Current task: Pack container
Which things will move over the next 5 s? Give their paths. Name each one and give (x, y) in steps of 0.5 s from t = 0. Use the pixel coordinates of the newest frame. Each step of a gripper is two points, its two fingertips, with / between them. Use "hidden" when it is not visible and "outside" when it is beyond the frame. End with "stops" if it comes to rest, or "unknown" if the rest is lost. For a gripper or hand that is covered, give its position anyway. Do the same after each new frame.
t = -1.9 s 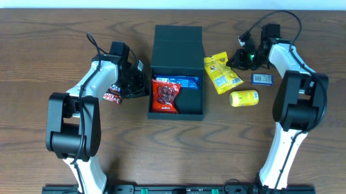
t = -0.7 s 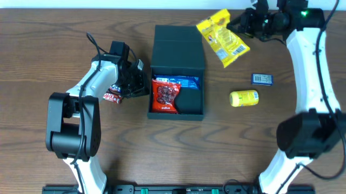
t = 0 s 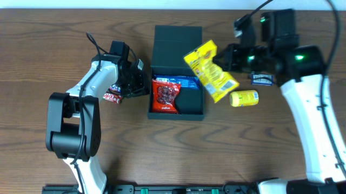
yellow snack bag: (211, 71) (182, 84) (175, 86) (168, 89) (162, 91) (161, 91) (161, 91) (161, 91) (164, 91) stops
robot's right gripper: (209, 61)/(209, 61) (184, 73)/(184, 73) (171, 84)/(171, 84) (171, 75)/(171, 75) (165, 85)/(165, 86) (164, 76)/(176, 97) (175, 72)/(175, 72) (161, 85)/(161, 85) (163, 92)/(163, 92) (164, 91)/(164, 91) (168, 84)/(168, 84)

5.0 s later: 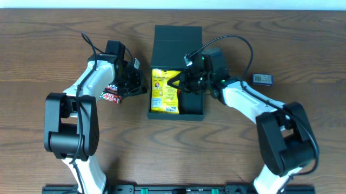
robot's right gripper: (168, 84)/(168, 84) (165, 89)/(165, 89) (190, 56)/(190, 56) (225, 43)/(235, 55) (244, 72)/(266, 85) (241, 90)/(267, 96) (236, 95)/(261, 96) (233, 86)/(249, 106) (233, 89)/(246, 110) (239, 94)/(246, 106) (238, 93)/(245, 104)

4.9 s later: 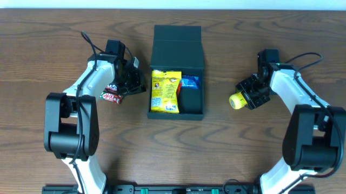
small yellow bottle: (243, 99) (236, 72) (213, 82) (190, 92) (189, 95) (189, 97) stops
robot's right gripper: (238, 93)/(246, 105) (226, 57)/(237, 64) (182, 78)/(195, 79) (183, 91)/(196, 91) (182, 91)/(195, 92) (179, 94)/(198, 96) (186, 96)/(194, 97) (219, 65)/(232, 70) (263, 45)/(277, 66) (252, 61)/(257, 81) (257, 67)/(262, 84)

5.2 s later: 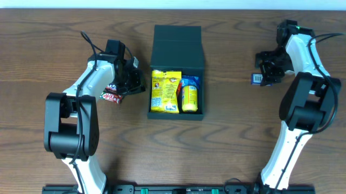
small blue box with barcode: (262, 79) (262, 79) (262, 79) (261, 79) (261, 78) (260, 78) (253, 62) (243, 66) (233, 75) (219, 83) (202, 90)
robot's right gripper: (258, 68)/(262, 85) (260, 69)/(266, 86) (261, 67)/(268, 85) (260, 66)/(267, 83) (257, 71)/(264, 86) (258, 75)/(262, 84) (253, 65)/(258, 71) (202, 64)/(211, 63) (214, 73)/(224, 71) (201, 87)/(211, 86) (194, 91)/(203, 91)

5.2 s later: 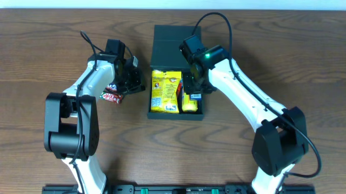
small blue box with barcode: (195, 92) (192, 96) (191, 98) (195, 98) stops
robot's left gripper: (144, 88)/(144, 88) (144, 88)/(144, 88) (144, 88)/(144, 88) (144, 88)/(144, 88) (144, 88)/(144, 88) (132, 89)/(133, 88) (103, 83)/(103, 82) (97, 79)/(103, 70) (101, 86)/(105, 75) stops
robot's right gripper: (189, 91)/(198, 91) (187, 96)/(196, 95) (177, 97)/(202, 94) (187, 83)/(192, 83) (184, 87)/(184, 87) (192, 76)/(192, 76) (183, 74)/(209, 73) stops

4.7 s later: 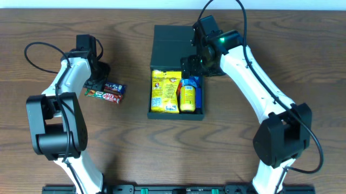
dark blue chocolate bar: (110, 86) (110, 86) (110, 86) (110, 86) (110, 86) (110, 85) (115, 85) (146, 88) (178, 90) (195, 93) (199, 96)
robot's left gripper: (101, 87)/(105, 75) (101, 88)/(106, 77) (101, 88)/(106, 77) (101, 88)/(106, 77) (102, 89)/(105, 80) (102, 87)/(105, 82) (100, 74)/(102, 71) (139, 51)/(142, 50) (184, 76)/(187, 76) (196, 85)/(199, 86) (193, 85)/(203, 86)
robot's right gripper: (184, 74)/(209, 72) (184, 74)/(209, 72) (184, 74)/(209, 72) (184, 74)/(209, 72) (184, 74)/(209, 72) (189, 72)/(214, 71) (236, 63)/(261, 71) (271, 67)/(294, 81) (274, 66)/(297, 81) (273, 66)/(296, 80) (271, 65)/(293, 79)

